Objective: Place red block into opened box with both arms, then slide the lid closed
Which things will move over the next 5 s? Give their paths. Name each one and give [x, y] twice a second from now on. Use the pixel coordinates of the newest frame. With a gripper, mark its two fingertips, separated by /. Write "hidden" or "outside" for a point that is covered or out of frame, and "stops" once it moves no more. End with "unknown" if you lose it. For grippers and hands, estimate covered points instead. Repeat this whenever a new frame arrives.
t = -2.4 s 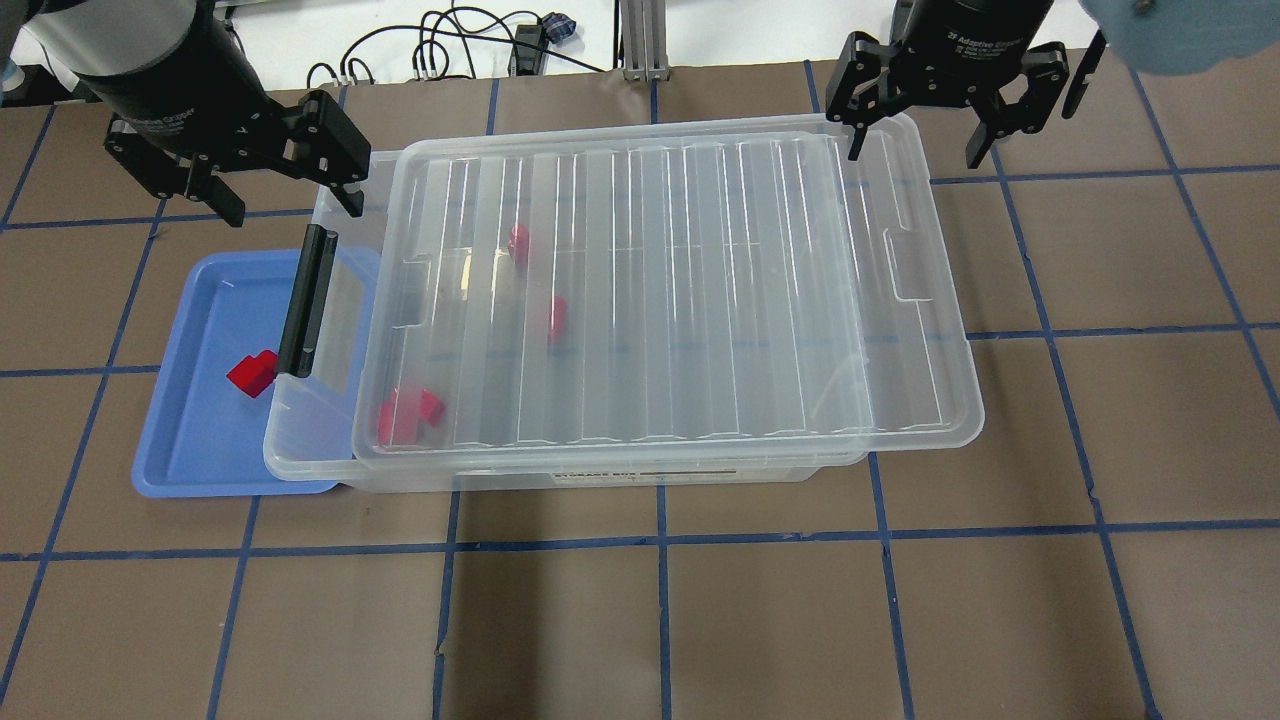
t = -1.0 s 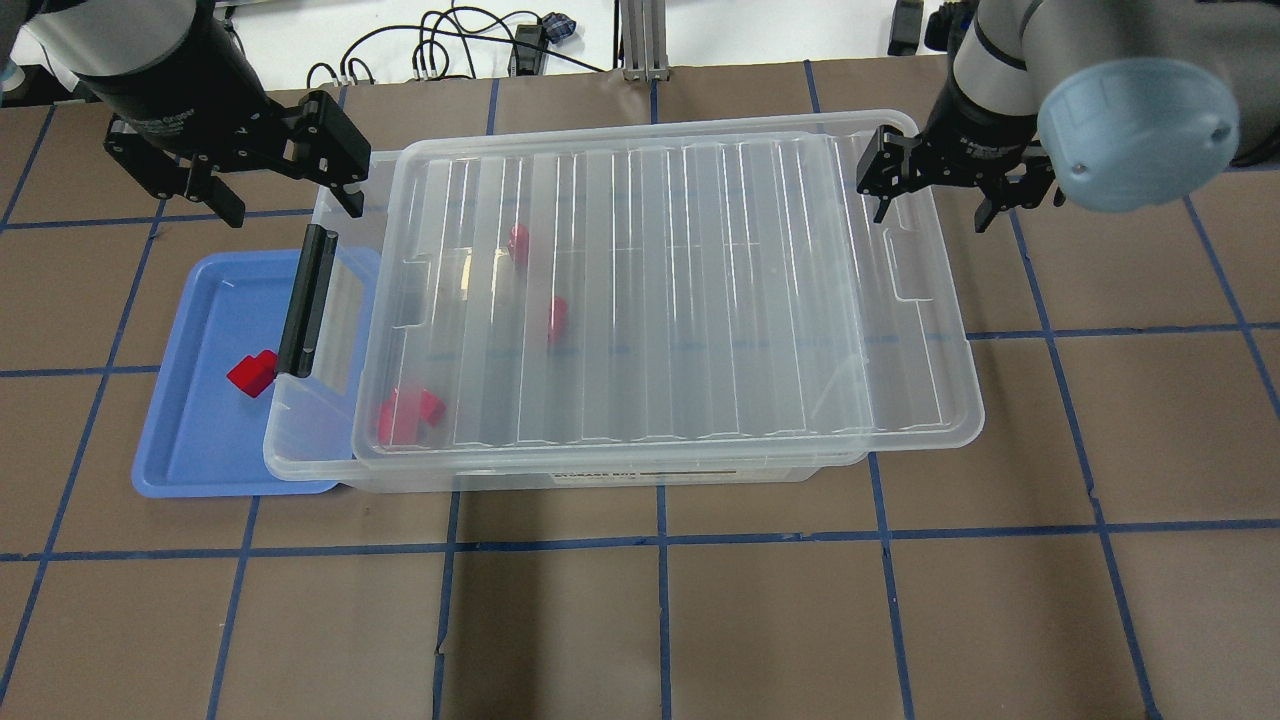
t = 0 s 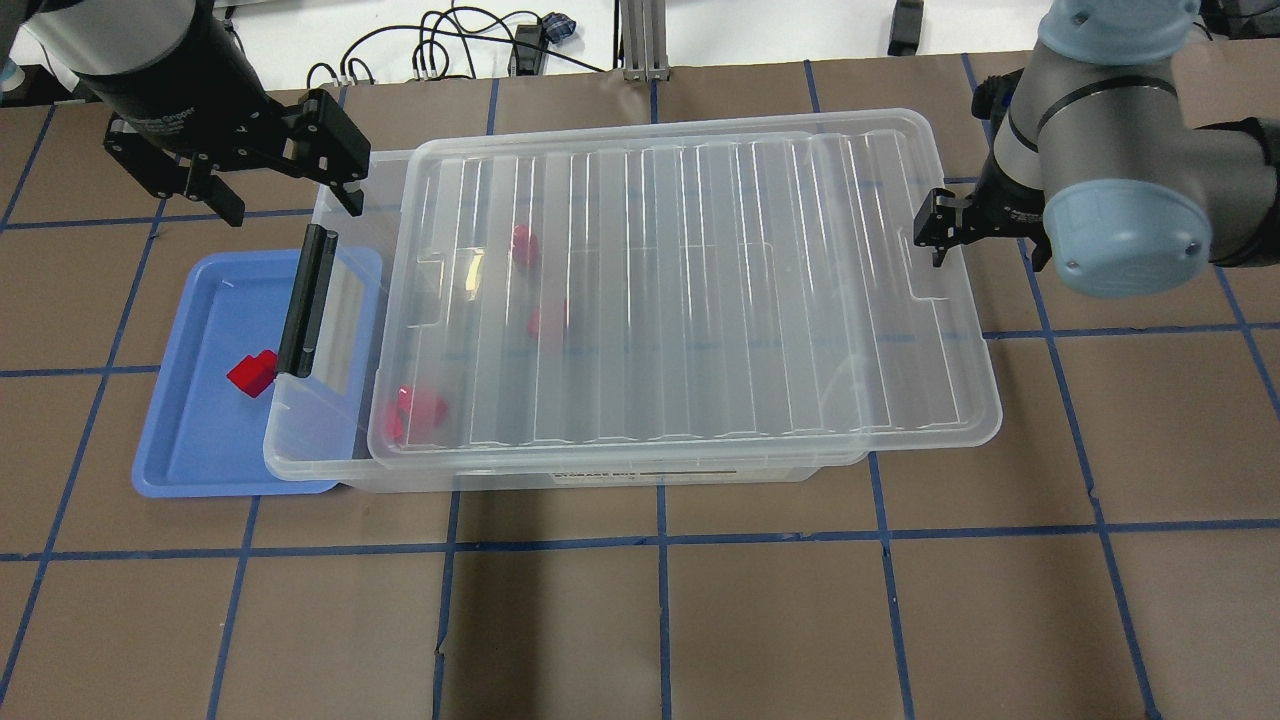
clear plastic lid: [678, 284] [751, 280] [790, 280] stops
red block: [252, 372] [252, 372] [252, 372] [252, 372] [252, 372] [252, 372] [252, 372] [252, 372] [252, 372] [243, 356] [188, 290]
robot's left gripper: [246, 216]/[355, 205] [246, 217]/[355, 206] [246, 219]/[355, 208] [171, 228]/[280, 209] [84, 287]/[178, 269] [124, 315]/[202, 311] [177, 335]/[243, 342] [201, 360]/[262, 367] [218, 377]/[274, 383] [233, 375]/[256, 378] [181, 325]/[206, 329]
robot's right gripper: [944, 256]/[1034, 261] [1019, 252]/[1113, 258] [1051, 256]/[1147, 262] [1034, 220]/[1129, 227] [932, 179]/[1037, 196] [929, 190]/[1042, 203] [915, 198]/[1028, 207] [904, 185]/[1014, 195] stops

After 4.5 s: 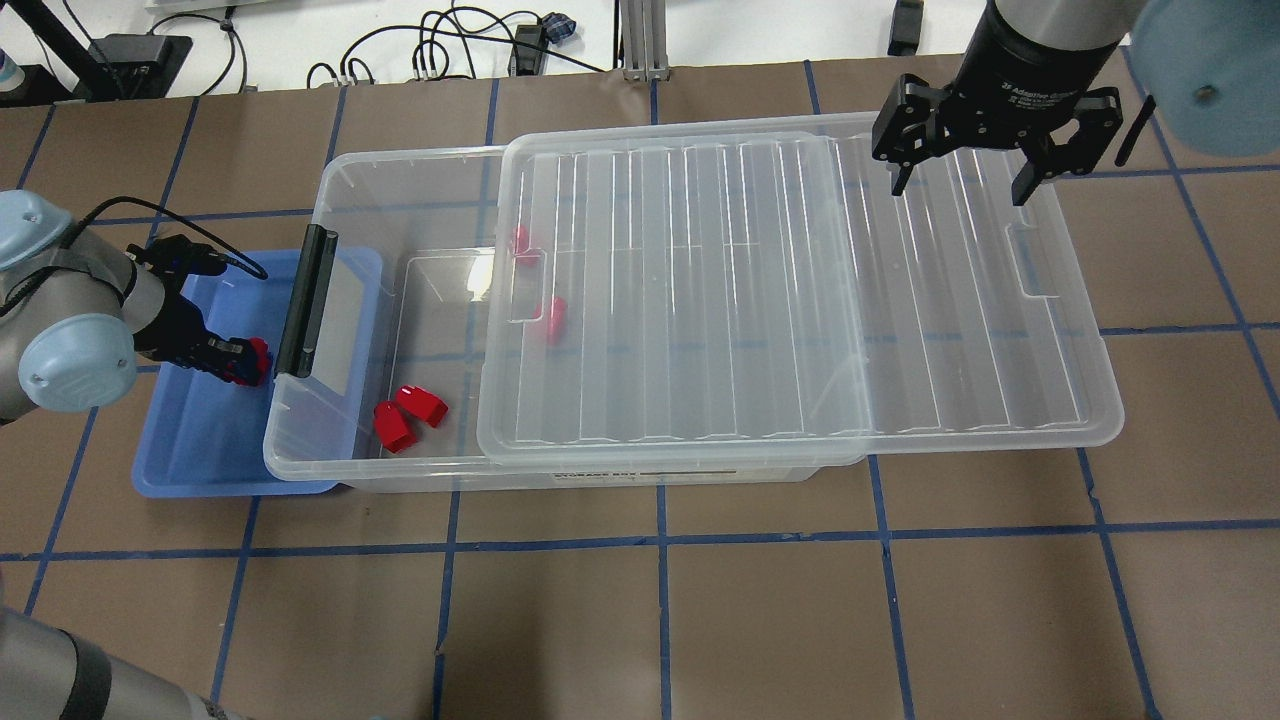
clear plastic lid: [790, 280] [790, 280] [790, 280] [790, 280] [790, 280] [790, 280] [790, 280] [790, 280] [790, 280] [790, 280] [758, 281]
red block: [248, 362] [193, 296] [185, 236] [287, 235] [377, 278] [404, 300] [425, 320] [439, 333] stops
robot's left gripper: [234, 376]/[258, 379] [188, 333]/[212, 336] [151, 249]/[178, 250] [294, 247]/[325, 242] [371, 292]/[399, 288] [403, 318]/[430, 314] [418, 333]/[443, 329] [414, 327]/[452, 322] [383, 303]/[454, 294] [319, 243]/[405, 234] [238, 192]/[345, 182]
robot's right gripper: [901, 185]/[1011, 195] [902, 186]/[1011, 196] [902, 185]/[1012, 196] [903, 185]/[1012, 196] [903, 186]/[1012, 196] [916, 186]/[1025, 197] [1043, 181]/[1155, 186] [1164, 258]/[1269, 262] [1141, 307]/[1238, 312] [1121, 302]/[1216, 304] [1091, 300]/[1183, 299]

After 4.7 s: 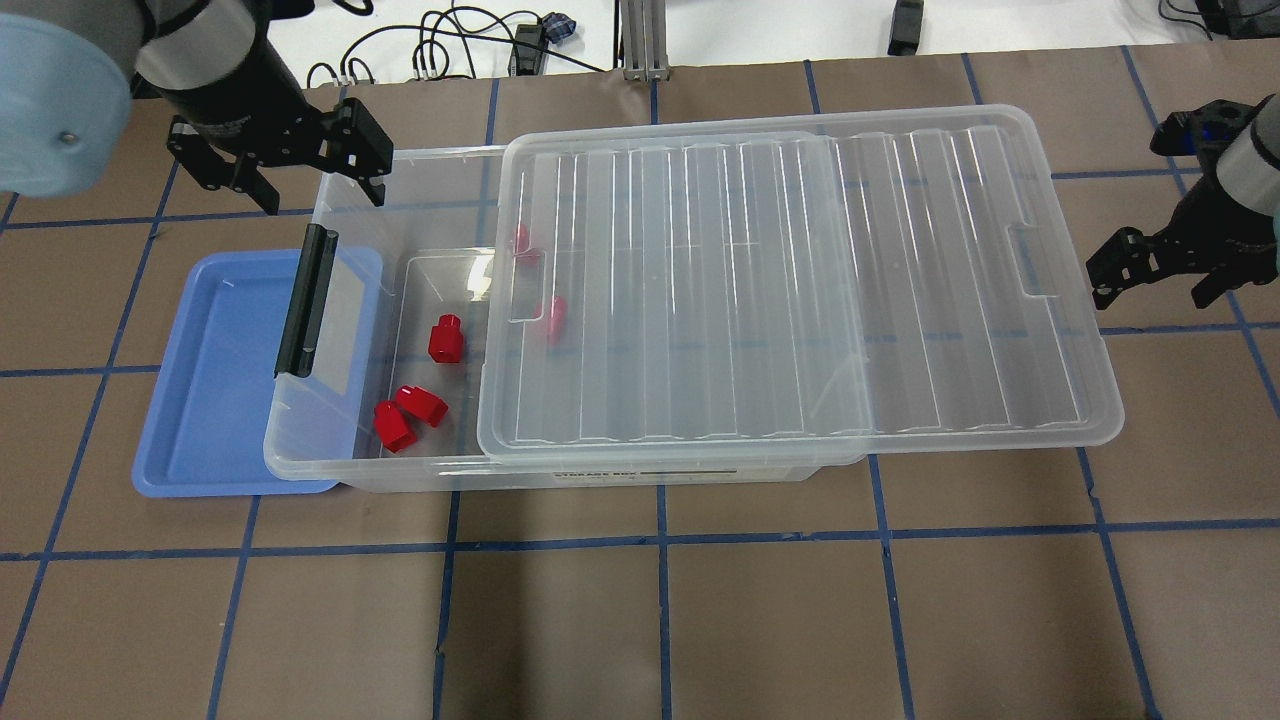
clear plastic lid: [790, 280] [731, 282] [672, 284] [624, 286] stops
robot's left gripper: [281, 208]/[377, 199] [231, 210]/[340, 200] [250, 237]/[355, 227] [257, 246]/[360, 237] [279, 250]/[381, 244] [287, 251]/[390, 246] stops
robot's right gripper: [1103, 299]/[1197, 300] [1066, 296]/[1156, 293] [980, 287]/[1068, 285] [920, 278]/[1008, 278] [917, 273]/[1006, 273] [931, 238]/[1027, 237] [906, 210]/[1014, 210] [883, 204]/[990, 207] [886, 185]/[993, 191] stops

